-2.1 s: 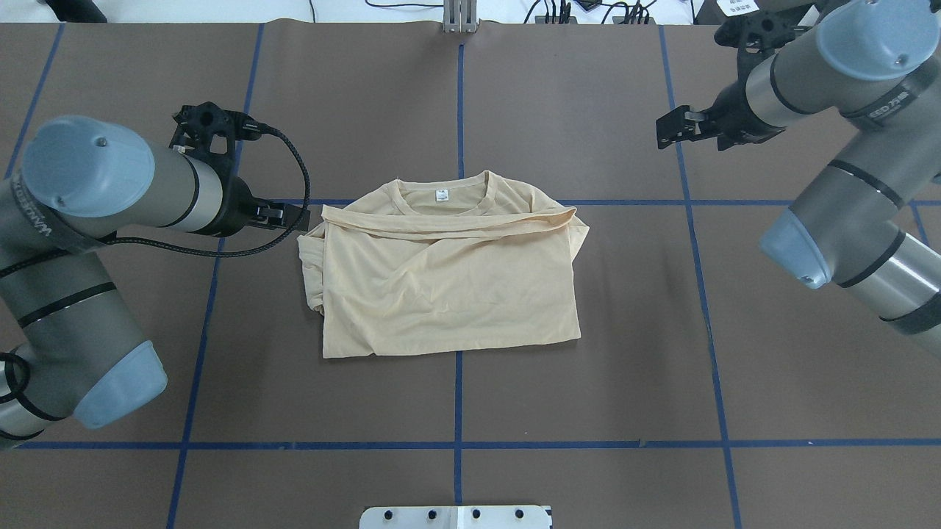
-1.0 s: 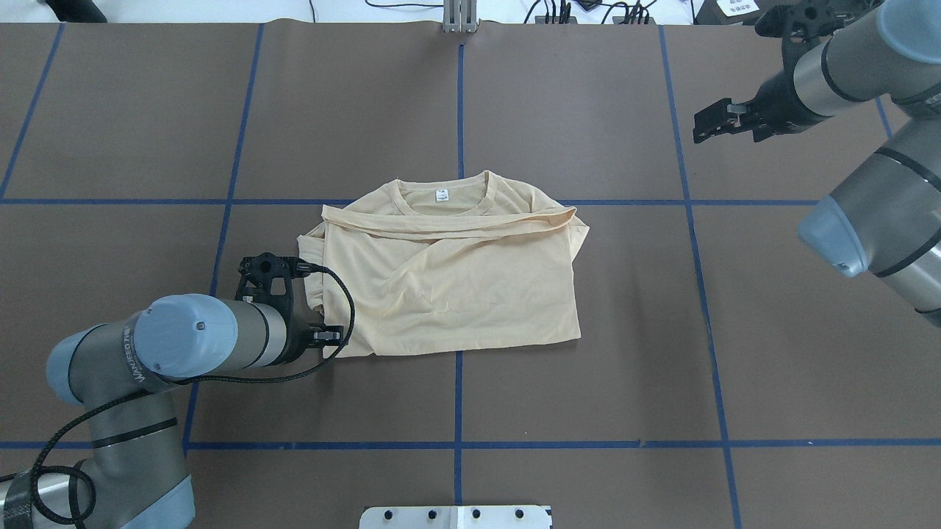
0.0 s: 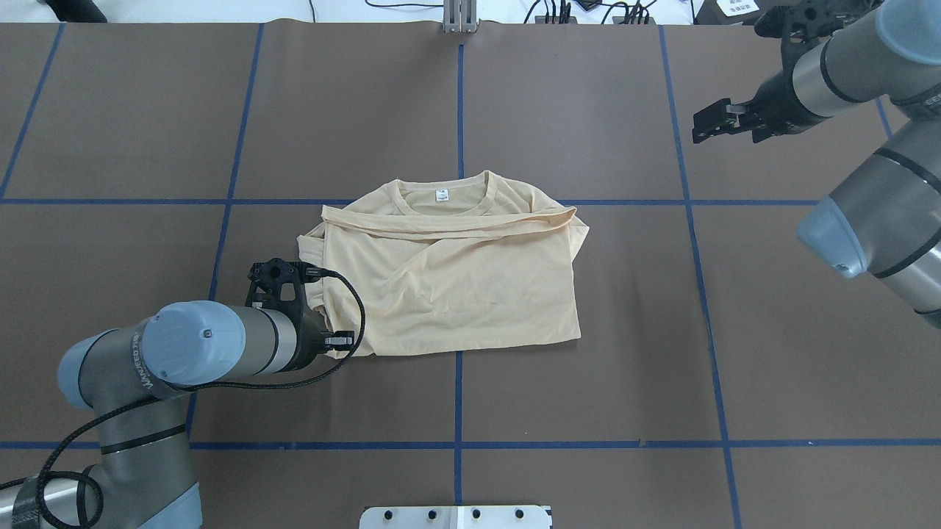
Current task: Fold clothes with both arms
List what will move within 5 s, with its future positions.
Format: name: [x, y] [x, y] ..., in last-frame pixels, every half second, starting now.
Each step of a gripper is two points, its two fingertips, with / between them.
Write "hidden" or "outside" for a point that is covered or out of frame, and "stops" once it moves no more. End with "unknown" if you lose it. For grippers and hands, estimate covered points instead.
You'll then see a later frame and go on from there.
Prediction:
cream T-shirt: [445, 269] [437, 254] [410, 228] [400, 202] stops
robot's left gripper: [339, 337]/[339, 337] [296, 260]/[296, 260] [292, 151]/[293, 151] [313, 90]/[316, 90] [265, 82]/[306, 91] [247, 88]/[295, 99] stops
robot's right gripper: [694, 138]/[748, 137] [689, 137]/[743, 137] [682, 142]/[736, 142] [626, 154]/[681, 157] [512, 174]/[566, 185] [462, 194]/[510, 204] [471, 211]/[505, 217] [471, 211]/[499, 216] [482, 215]/[484, 215] [498, 225]/[498, 225] [493, 240]/[494, 240]

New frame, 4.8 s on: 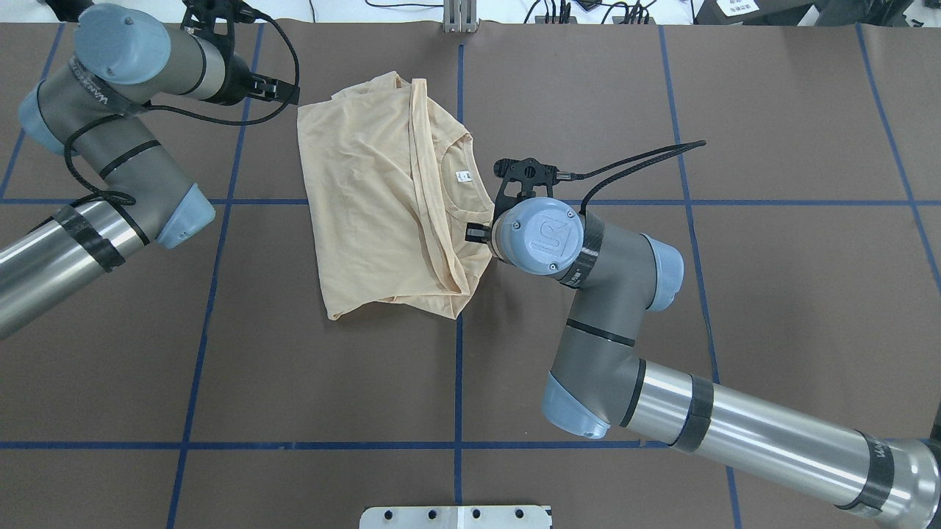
cream T-shirt: [394, 200] [394, 200] [394, 200] [394, 200] [394, 200] [394, 200] [411, 210] [449, 241] stops
robot's right gripper: [499, 239]/[499, 239] [472, 229]/[495, 232] [468, 218]/[509, 223] [473, 216]/[509, 220] [474, 215]/[501, 218] [486, 217]/[487, 217] [510, 238]/[511, 238] [542, 287]/[543, 287] [507, 281]/[537, 282] [450, 264]/[503, 265] [463, 273]/[516, 271]

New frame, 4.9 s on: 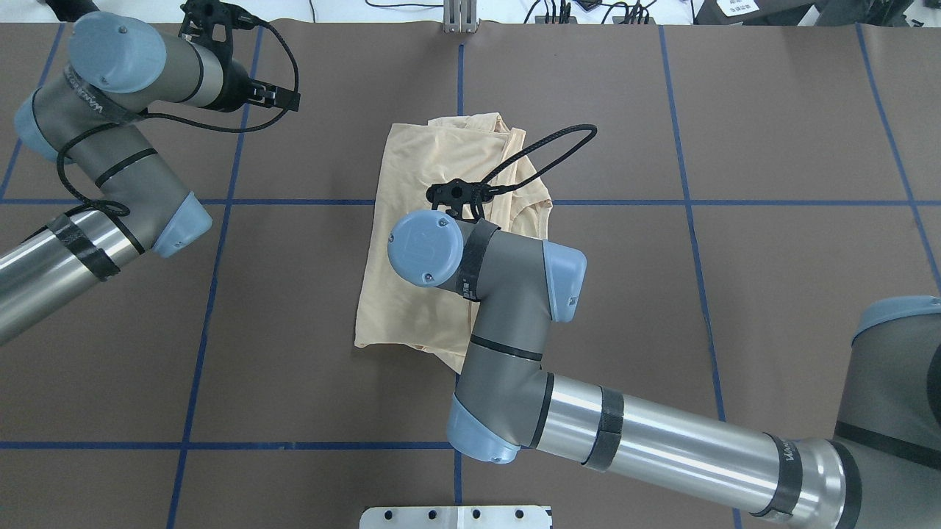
robot's left gripper: [248, 93]/[296, 104] [248, 93]/[296, 104] [248, 93]/[297, 105] [249, 93]/[298, 105] [255, 96]/[304, 106] [296, 172]/[344, 170] [346, 286]/[393, 278] [353, 323]/[392, 314] [362, 332]/[395, 325] [375, 331]/[387, 328] [382, 329]/[383, 329]
robot's right gripper: [460, 271]/[513, 269] [469, 294]/[521, 289] [471, 308]/[523, 302] [531, 315]/[584, 306] [566, 308]/[624, 300] [554, 254]/[617, 252] [558, 233]/[622, 233] [560, 232]/[625, 232] [561, 232]/[625, 232] [560, 234]/[624, 234] [529, 246]/[589, 258]

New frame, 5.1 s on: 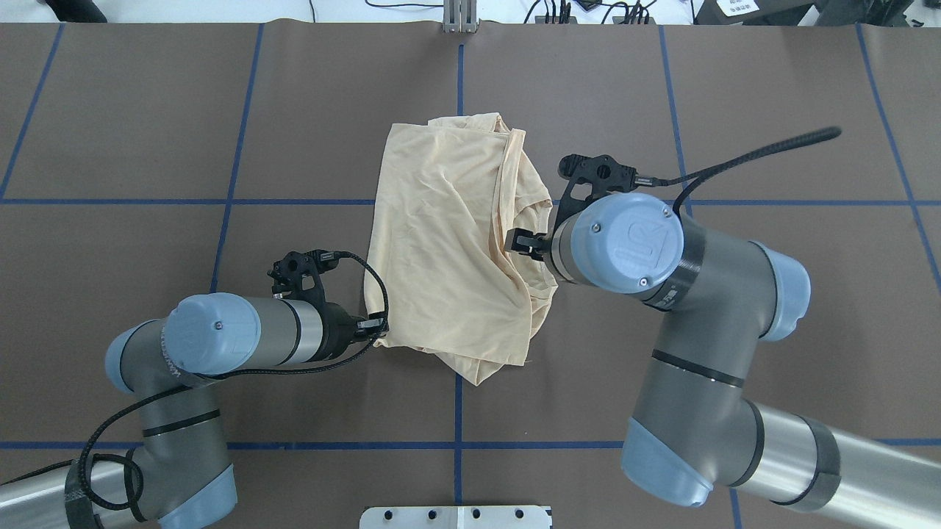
cream T-shirt: [454, 245] [454, 245] [454, 245] [454, 245] [454, 245] [451, 263] [448, 310] [445, 321] [441, 290] [439, 271] [438, 266]
robot's left gripper: [382, 329]/[383, 329] [383, 328]/[384, 328] [383, 328]/[384, 328] [384, 328]/[385, 328] [386, 328]/[387, 327] [386, 356]/[387, 356] [380, 419]/[381, 419] [379, 395]/[380, 395] [377, 315]/[378, 314] [362, 244]/[363, 243] [350, 225]/[351, 225]
robot's right gripper: [523, 251]/[581, 264] [502, 285]/[542, 305] [515, 295]/[547, 308] [519, 295]/[543, 305] [527, 298]/[528, 299] [525, 314]/[526, 315] [537, 367]/[538, 367] [533, 343]/[534, 343] [521, 277]/[522, 277] [507, 237]/[507, 238] [508, 217]/[509, 218]

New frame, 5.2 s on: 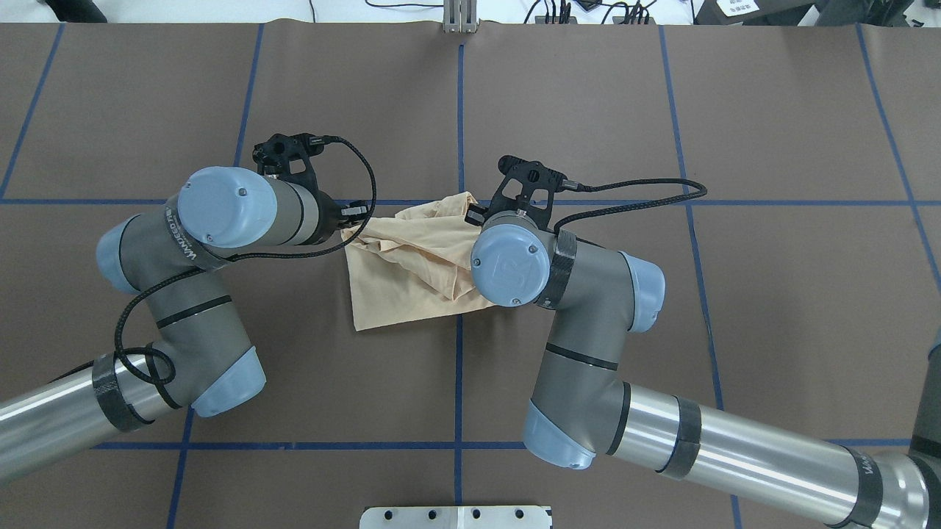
robot's left gripper: [347, 221]/[353, 220] [307, 195]/[355, 194] [278, 182]/[330, 187] [276, 180]/[328, 185] [276, 180]/[328, 185] [276, 180]/[328, 185] [276, 180]/[329, 184] [278, 180]/[330, 185] [237, 170]/[294, 181] [91, 118]/[156, 145] outside
robot's right gripper: [506, 215]/[511, 217] [457, 196]/[503, 211] [435, 244]/[489, 255] [431, 281]/[479, 277] [423, 281]/[463, 276] [455, 237]/[457, 236] [477, 187]/[478, 187] [438, 167]/[467, 164] [473, 142]/[531, 142] [650, 154]/[715, 144] [922, 175]/outside

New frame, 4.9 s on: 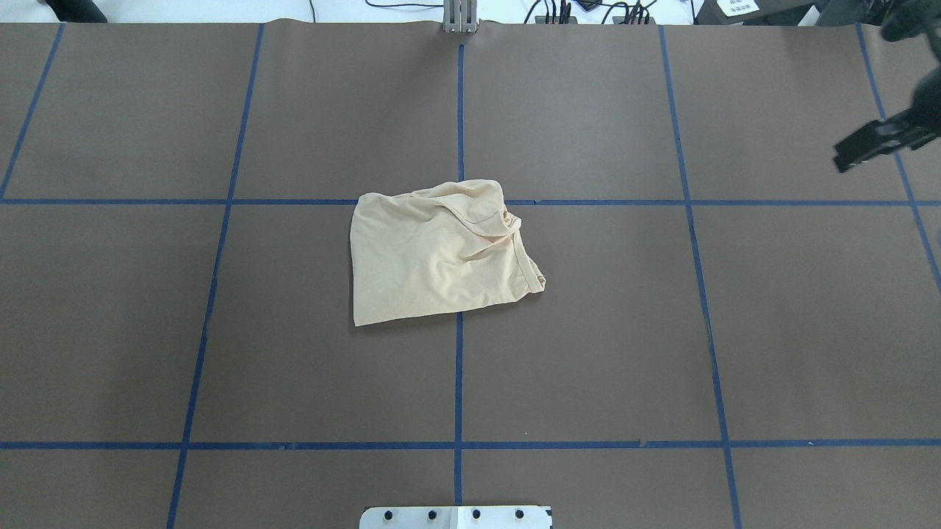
robot's right gripper: [879, 170]/outside outside outside outside outside outside outside outside outside stops

